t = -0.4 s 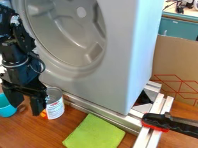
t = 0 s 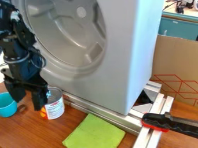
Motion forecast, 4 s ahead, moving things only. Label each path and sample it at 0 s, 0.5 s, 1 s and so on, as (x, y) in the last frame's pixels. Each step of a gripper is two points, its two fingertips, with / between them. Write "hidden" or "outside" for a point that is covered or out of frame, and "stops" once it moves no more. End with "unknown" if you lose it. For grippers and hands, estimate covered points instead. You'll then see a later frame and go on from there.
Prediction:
tin can with white and orange label: (51, 103) (51, 103) (51, 103) (51, 103) (48, 107) (43, 112) (42, 115) (40, 118) (39, 120)
black robot gripper: (18, 102)/(38, 110) (20, 99)/(39, 106) (22, 97)/(41, 102) (24, 94)/(42, 98) (21, 100)/(41, 103) (17, 108)/(38, 111) (12, 111)/(33, 116) (6, 113)/(26, 120) (0, 114)/(19, 124)

